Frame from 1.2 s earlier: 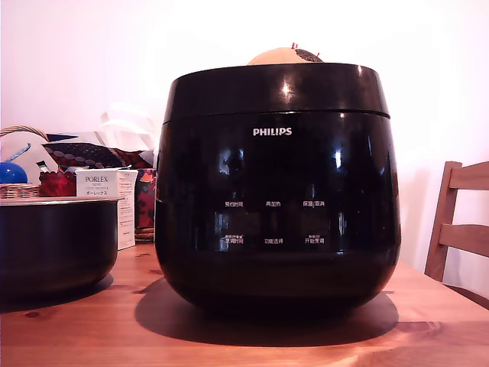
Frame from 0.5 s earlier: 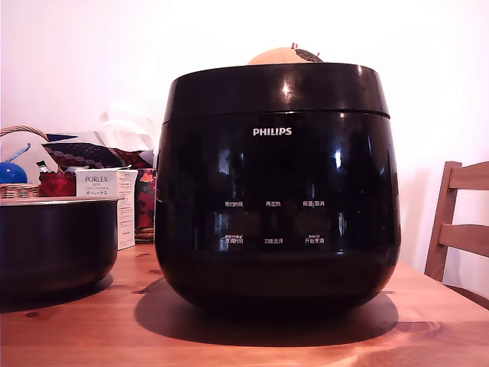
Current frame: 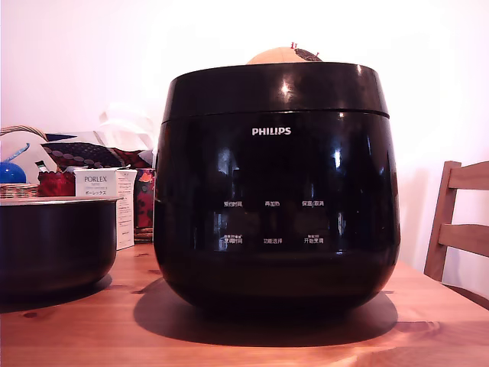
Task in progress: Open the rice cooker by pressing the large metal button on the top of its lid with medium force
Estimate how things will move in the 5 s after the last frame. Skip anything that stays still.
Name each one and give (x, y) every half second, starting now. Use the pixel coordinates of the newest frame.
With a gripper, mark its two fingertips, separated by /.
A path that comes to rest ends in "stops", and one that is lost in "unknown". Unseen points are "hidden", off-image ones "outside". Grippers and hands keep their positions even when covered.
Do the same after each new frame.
black robot gripper: outside outside outside outside (267, 56)/(267, 50) (276, 60)/(276, 55) (277, 64)/(277, 58) (279, 67)/(278, 62) stops

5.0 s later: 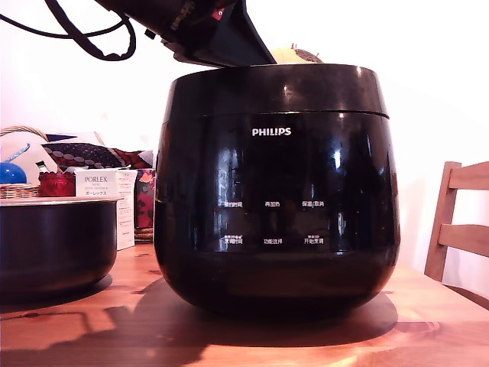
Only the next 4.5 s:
black rice cooker lid: (276, 92) (276, 92) (276, 92) (276, 92) (276, 91) (276, 87) (275, 70) (274, 59) (273, 54) (274, 54)
black robot gripper: (278, 70)/(277, 65) (277, 70)/(275, 65) (282, 70)/(281, 64) (267, 70)/(266, 65) (241, 71)/(239, 65) (225, 64)/(224, 59) (222, 34)/(222, 29) outside outside outside

